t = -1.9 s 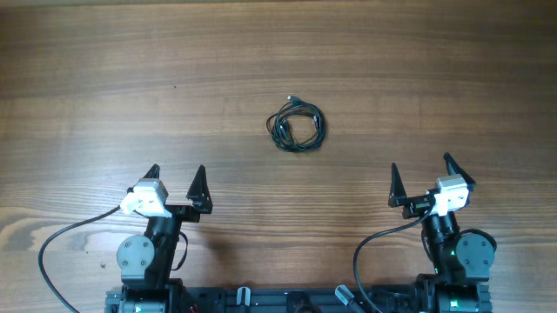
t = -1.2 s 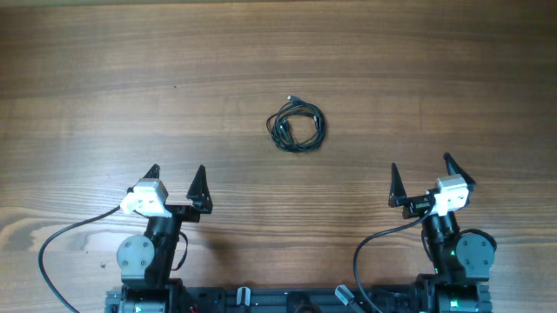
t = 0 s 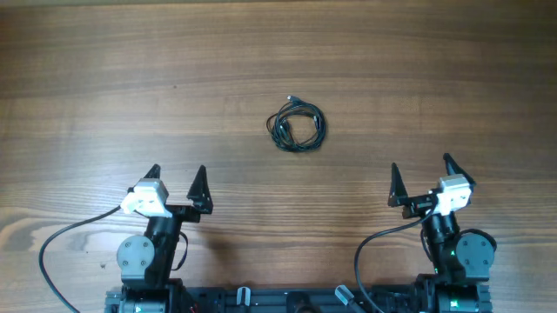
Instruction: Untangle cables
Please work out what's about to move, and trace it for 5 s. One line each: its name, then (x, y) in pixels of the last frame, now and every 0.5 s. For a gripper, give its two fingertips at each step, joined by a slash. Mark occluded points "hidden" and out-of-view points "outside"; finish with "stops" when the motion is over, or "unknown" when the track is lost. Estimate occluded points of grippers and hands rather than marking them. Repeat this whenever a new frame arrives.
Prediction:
thick black USB cable: (298, 125) (298, 125) (298, 125) (298, 125) (298, 125) (298, 125) (298, 125) (298, 125) (298, 125) (293, 125) (303, 102)
long thin black cable: (296, 127) (296, 127) (296, 127) (296, 127) (296, 127) (296, 127) (296, 127) (296, 127) (296, 127) (292, 127) (303, 109)
short thin black cable: (298, 129) (298, 129) (298, 129) (298, 129) (298, 129) (298, 129) (298, 129) (298, 129) (298, 129) (293, 129) (306, 116)
robot's left gripper: (159, 165)/(202, 167) (172, 163)/(211, 169) (170, 159)/(211, 168) (212, 186)/(241, 204) (219, 174)/(256, 170) (239, 125)/(268, 127) (243, 141)/(266, 139) (260, 170)/(280, 172) (246, 166)/(268, 167) (245, 166)/(268, 167) (258, 163)/(258, 163)
robot's right gripper: (395, 163)/(443, 155) (384, 168)/(423, 153) (373, 175)/(406, 164) (368, 196)/(399, 188) (366, 176)/(397, 183) (314, 133)/(345, 124) (305, 127)/(334, 119) (304, 128)/(331, 121) (298, 117)/(324, 110) (310, 117)/(314, 116) (319, 120)/(320, 120)

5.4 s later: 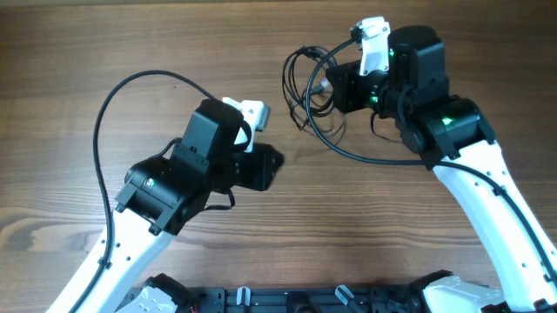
thick black USB cable: (311, 83) (301, 96) (287, 113) (281, 126) (280, 133) (223, 137) (224, 138) (238, 158) (245, 174) stops
long thin black cable: (312, 94) (303, 111) (289, 127) (283, 136) (285, 139) (258, 127) (256, 126) (250, 141) (245, 152) stops
short thin black cable: (316, 106) (306, 132) (292, 149) (283, 161) (279, 170) (258, 153) (247, 158) (252, 165) (257, 169) stops
robot's left gripper: (270, 156)/(283, 159) (270, 149)/(299, 160) (246, 123)/(270, 128) (249, 114)/(262, 117) (256, 127)/(257, 127) (165, 125)/(165, 125) (173, 122)/(173, 121) (223, 106)/(262, 115) (201, 128)/(239, 126) (162, 141)/(205, 135) (161, 146)/(206, 139)
robot's right gripper: (329, 72)/(330, 72) (313, 85)/(314, 85) (292, 105)/(293, 104) (289, 113)/(289, 112) (323, 115)/(324, 115) (362, 102)/(363, 102) (341, 107)/(342, 107) (317, 134)/(341, 126) (295, 166)/(317, 145) (274, 157)/(306, 151) (245, 177)/(276, 183)

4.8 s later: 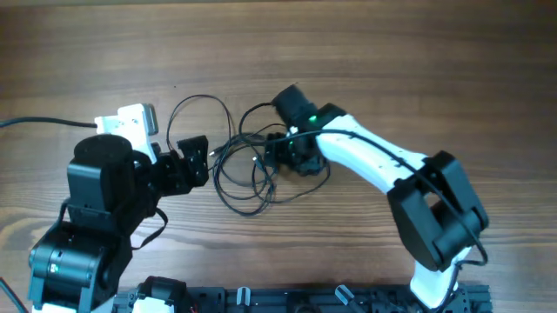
thick black USB cable: (245, 174) (244, 174) (244, 174) (242, 165) (266, 141) (282, 132) (276, 160) (271, 168) (268, 172) (265, 176) (265, 176)
long thin black cable: (242, 152) (242, 152) (242, 151) (234, 144) (233, 135) (243, 136) (251, 140) (248, 143) (243, 146) (238, 150) (238, 150)
short thin black cable: (257, 169) (257, 169) (257, 169) (252, 163) (263, 149) (272, 137) (275, 160) (276, 166) stops
robot's left gripper: (160, 146)/(205, 139) (161, 150)/(206, 143) (161, 153)/(206, 145) (160, 154)/(207, 146) (166, 154)/(207, 147) (177, 156)/(219, 151) (202, 149)/(245, 152) (211, 145)/(238, 149) (139, 142)/(173, 131) (130, 156)/(169, 142) (130, 161)/(170, 146)
robot's right gripper: (264, 164)/(294, 170) (242, 184)/(271, 188) (249, 169)/(272, 173) (263, 172)/(263, 172) (281, 108)/(282, 108) (285, 105)/(285, 104) (278, 106)/(298, 98) (280, 139)/(327, 127) (257, 196)/(286, 173) (252, 228)/(272, 200) (260, 226)/(281, 199)

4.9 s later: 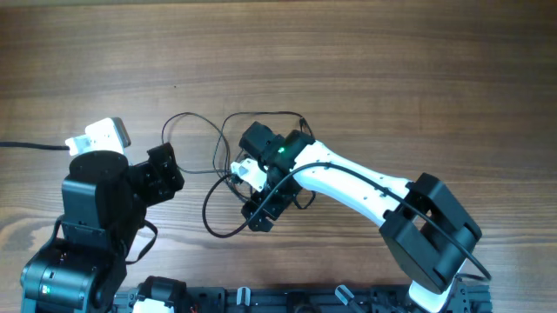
thick black USB cable: (265, 176) (265, 176) (265, 175) (273, 184) (268, 181) (263, 179) (261, 177) (261, 177) (261, 177) (255, 161) (291, 136)
long thin black cable: (238, 150) (238, 150) (238, 150) (245, 158) (238, 154) (231, 150) (228, 148) (228, 148) (228, 148) (227, 143) (232, 140)
short thin black cable: (278, 167) (278, 167) (278, 167) (285, 176) (280, 170) (274, 164) (272, 162) (272, 162) (272, 162) (266, 153) (272, 148)
robot's right gripper: (254, 228)/(276, 201) (270, 224)/(292, 198) (264, 218)/(287, 204) (274, 232)/(298, 213) (224, 189)/(254, 178) (243, 198)/(278, 184) (247, 217)/(269, 188) (258, 213)/(266, 201) (256, 202)/(256, 201) (230, 147)/(231, 147) (290, 59)/(290, 59)

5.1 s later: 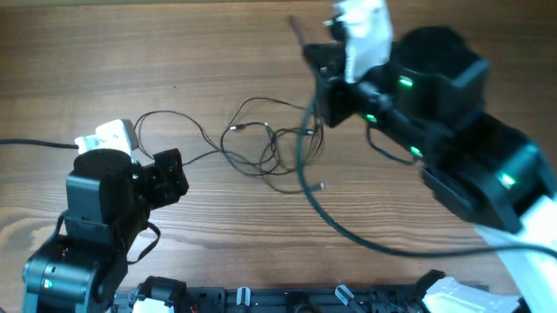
thick black USB cable: (300, 130) (335, 109) (366, 117) (348, 138) (331, 159) (317, 176) (321, 175) (322, 170) (324, 166) (320, 152) (310, 107)
long thin black cable: (233, 139) (244, 140) (251, 139) (251, 140) (252, 140) (252, 141) (252, 141) (252, 141) (253, 140) (252, 137) (249, 133)
short thin black cable: (274, 148) (287, 144) (295, 145) (296, 146) (297, 146) (298, 146) (298, 146) (298, 146) (298, 145) (298, 136) (294, 125)
robot's left gripper: (143, 164)/(178, 152) (182, 161)/(203, 157) (246, 168)/(264, 176) (276, 174)/(292, 185) (281, 177)/(293, 189) (250, 190)/(270, 211) (242, 184)/(263, 203) (237, 181)/(260, 200) (237, 181)/(261, 200) (238, 178)/(262, 199) (238, 176)/(263, 197)
robot's right gripper: (308, 49)/(308, 49) (411, 11)/(412, 11) (462, 4)/(462, 4) (492, 29)/(493, 29) (354, 65)/(354, 65) (321, 102)/(365, 91) (317, 171)/(356, 162) (321, 177)/(343, 153) (326, 176)/(342, 155) (337, 170)/(338, 169) (329, 73)/(330, 73)

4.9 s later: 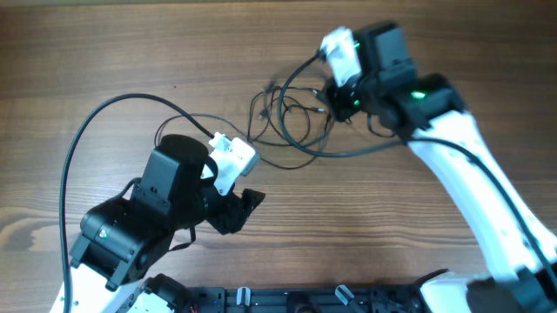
thick black USB cable: (306, 115) (324, 74) (446, 43) (544, 61) (553, 149) (550, 164) (548, 170) stops
robot's left gripper: (238, 176)/(263, 197) (239, 176)/(263, 196) (243, 175)/(266, 193) (244, 176)/(267, 191) (243, 178)/(267, 192) (242, 178)/(268, 192) (228, 157)/(262, 165) (154, 145)/(188, 127) (138, 147)/(169, 126) (142, 156)/(175, 134) (150, 157)/(182, 136)
robot's right gripper: (329, 85)/(329, 84) (357, 42)/(357, 42) outside outside outside outside (475, 74)/(502, 101) (313, 131)/(344, 118) (277, 174)/(298, 145) (266, 175)/(285, 155) (255, 178)/(271, 161)

